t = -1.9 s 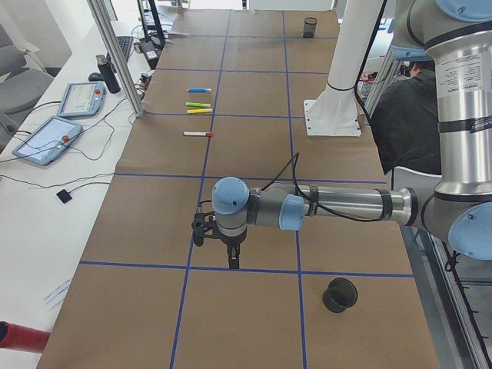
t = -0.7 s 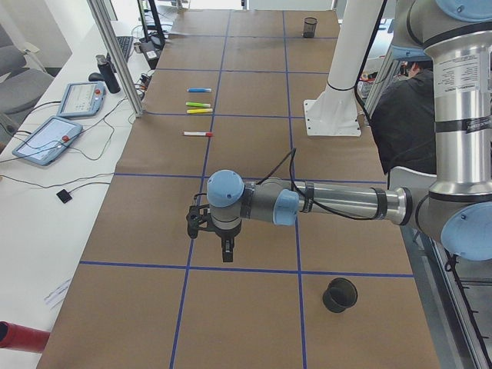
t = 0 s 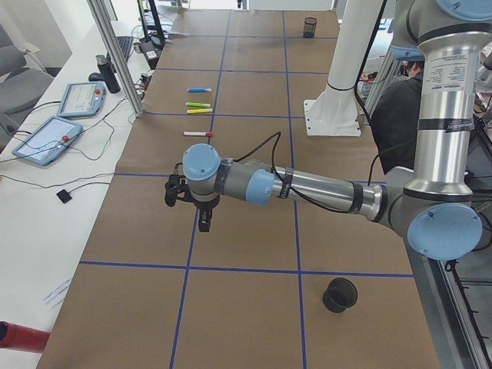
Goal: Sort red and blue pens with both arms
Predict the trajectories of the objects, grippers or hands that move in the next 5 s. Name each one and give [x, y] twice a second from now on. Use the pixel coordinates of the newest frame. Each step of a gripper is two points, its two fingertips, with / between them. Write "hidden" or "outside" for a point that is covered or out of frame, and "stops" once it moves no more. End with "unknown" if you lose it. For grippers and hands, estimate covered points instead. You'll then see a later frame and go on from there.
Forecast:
white pen with red cap: [198, 134] [198, 134] [198, 134] [198, 134] [198, 134] [198, 134] [198, 134] [198, 134] [195, 132] [187, 128] [182, 133]
robot's left gripper: [205, 226]/[209, 200] [182, 194]/[190, 172] [172, 160]/[182, 143] [189, 133]/[192, 118] [200, 131]/[202, 118] [203, 137]/[205, 126] [204, 138]/[206, 129] [207, 138]/[208, 131] [207, 135]/[208, 132] [198, 130]/[198, 128] [193, 123]/[192, 121]
robot's right gripper: [242, 11]/[243, 5] [237, 18]/[237, 12] [235, 26]/[233, 20] [230, 32]/[228, 25] [226, 36]/[225, 29] [221, 39]/[221, 32] [218, 42]/[217, 35] [216, 43]/[216, 37] [215, 44]/[215, 37] [212, 50]/[213, 42] [203, 61]/[203, 53]

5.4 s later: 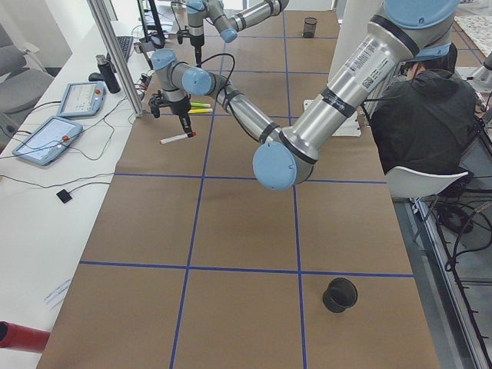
white pen with red cap: [178, 138] [176, 157] [174, 177] [178, 193] [187, 208] [195, 222] [208, 235] [224, 247] [239, 260] hidden hidden
blue pen: hidden hidden hidden hidden hidden [199, 90] [197, 87] [192, 81] [188, 76] [187, 62] [187, 47]
robot's left gripper: [191, 136]/[190, 134] [195, 149]/[195, 147] [190, 176]/[190, 173] [191, 196]/[192, 193] [201, 207]/[201, 203] [214, 223]/[214, 219] [218, 228]/[217, 224] [223, 235]/[223, 231] [254, 255]/[252, 251] [289, 259]/[286, 255] [308, 259]/[303, 255]
robot's right gripper: [201, 69]/[201, 61] [201, 75]/[202, 66] [201, 85]/[203, 76] [203, 92]/[205, 83] [206, 94]/[207, 87] [207, 94]/[209, 88] [208, 93]/[208, 91] [205, 91]/[206, 89] [198, 81]/[199, 79] [196, 68]/[196, 66] [197, 50]/[197, 48]

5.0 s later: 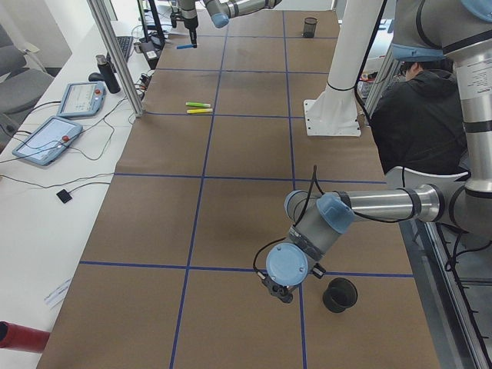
white pen with red cap: hidden hidden hidden [334, 265] [336, 272] [337, 279] [339, 286] [341, 291] stops
blue pen: [187, 46] [196, 34] [205, 22] [214, 10] hidden hidden hidden hidden hidden [272, 1] [279, 1]
robot's left gripper: [308, 259]/[304, 255] [327, 260]/[322, 257] [337, 258]/[331, 256] [341, 253]/[336, 252] [343, 251]/[337, 250] [343, 255]/[338, 254] [345, 258]/[339, 257] [351, 261]/[336, 259] [348, 260]/[319, 255] [322, 250]/[294, 237] [291, 243]/[265, 225]
robot's right gripper: [197, 49]/[197, 48] [204, 36]/[204, 34] [215, 23]/[215, 22] [225, 10]/[224, 9] [236, 3]/[235, 1] outside outside outside outside outside [290, 3]/[290, 2]

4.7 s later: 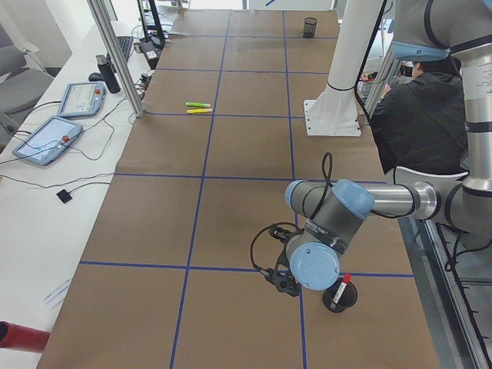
blue pen: [272, 1] [285, 2] [298, 4] [306, 4] [311, 8] [311, 17] [311, 23] stops
robot's left gripper: [306, 248]/[279, 231] [278, 241]/[255, 218] [263, 249]/[245, 222] [258, 248]/[242, 220] [258, 248]/[241, 219] [256, 246]/[240, 217] [256, 246]/[240, 217] [254, 246]/[238, 217] [248, 252]/[237, 223] [235, 272]/[229, 241] [230, 279]/[227, 248]
robot's right gripper: [284, 1]/outside [297, 5]/[298, 4] [307, 5]/[307, 4] [315, 3]/[315, 2] [321, 6]/[322, 5] [321, 9]/[323, 9] [319, 10]/[324, 8] [312, 9]/[318, 5] [297, 8]/[303, 2] [278, 7]/[284, 0] [263, 3]/outside

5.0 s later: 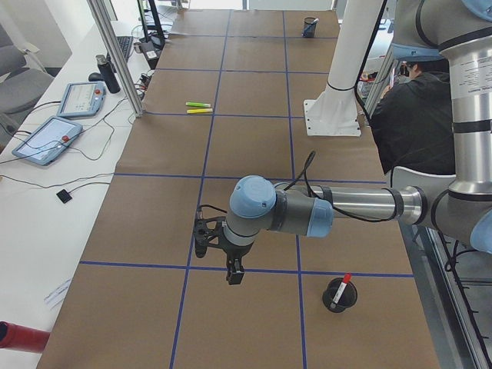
robot's left gripper: [230, 278]/[227, 248] [233, 270]/[230, 242] [232, 270]/[230, 243] [230, 267]/[228, 239] [230, 267]/[228, 239] [231, 267]/[228, 239] [231, 267]/[228, 240] [231, 266]/[229, 239] [228, 263]/[226, 235] [211, 261]/[210, 234] [208, 261]/[207, 234]
robot's right gripper: [262, 3]/outside [255, 1]/outside [246, 5]/[251, 0] [241, 8]/[245, 4] [238, 9]/[243, 5] stops

